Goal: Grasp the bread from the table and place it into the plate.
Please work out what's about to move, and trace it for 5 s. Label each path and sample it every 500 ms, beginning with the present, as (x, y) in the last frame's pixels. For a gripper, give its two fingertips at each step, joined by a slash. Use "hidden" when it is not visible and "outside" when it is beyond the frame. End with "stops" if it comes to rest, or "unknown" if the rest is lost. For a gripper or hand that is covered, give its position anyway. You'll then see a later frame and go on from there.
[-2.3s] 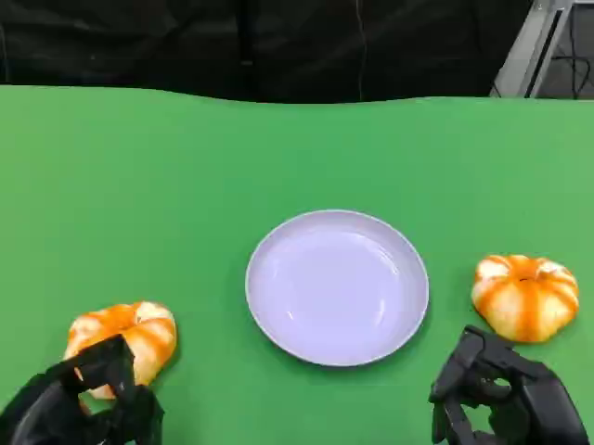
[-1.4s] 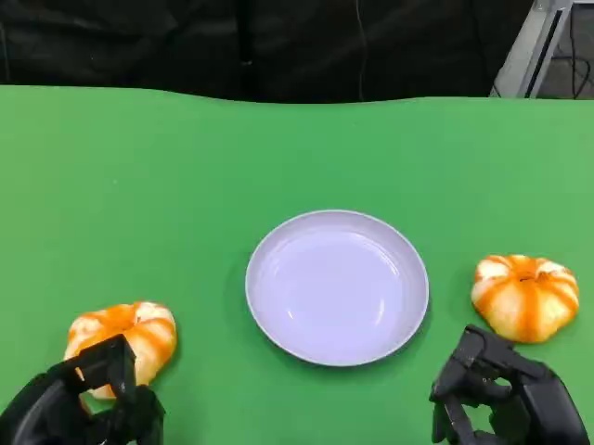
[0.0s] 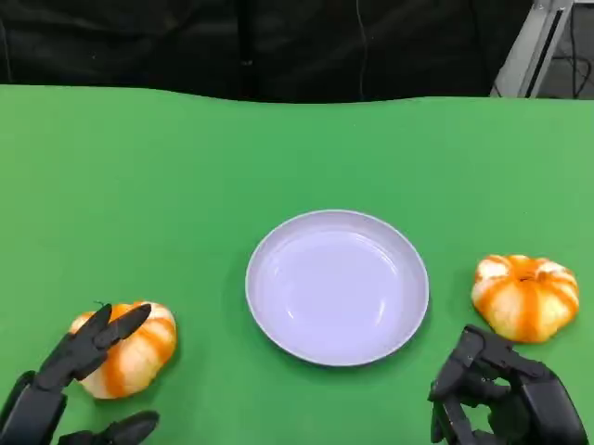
orange-striped bread roll: (122, 350) (122, 350) (123, 348) (124, 345) (125, 342) (126, 339) (127, 336) (128, 334) (126, 334) (150, 255) (202, 222)
left gripper: (156, 417)/(149, 306) (158, 416)/(153, 305) (169, 427)/(170, 318) (163, 419)/(165, 317) (152, 406)/(153, 312) (141, 393)/(141, 308) (141, 382)/(139, 308) (143, 373)/(137, 311) (145, 373)/(128, 314) (164, 298)/(153, 236) (213, 266)/(206, 203)

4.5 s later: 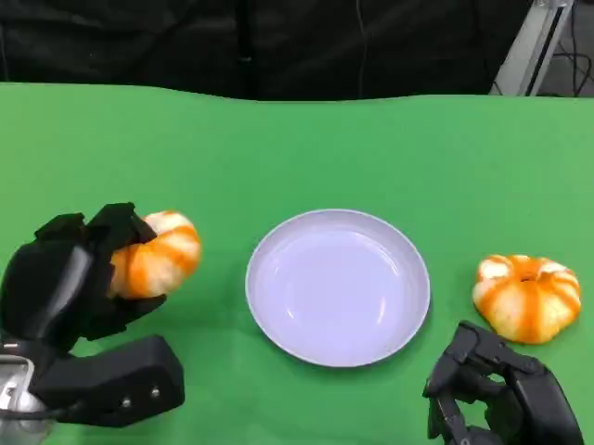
orange-striped bread roll: (150, 255) (202, 222) (260, 225) (308, 231) (315, 257) (322, 282) (324, 290) (320, 292) (317, 293) stops
left gripper: (164, 298)/(153, 236) (213, 266)/(206, 203) (264, 268)/(266, 207) (306, 273)/(315, 215) (311, 296)/(322, 240) (316, 319)/(329, 266) (315, 325)/(334, 275) (304, 325)/(337, 256) (281, 324)/(309, 248) (255, 323)/(262, 257) (229, 322)/(214, 267)

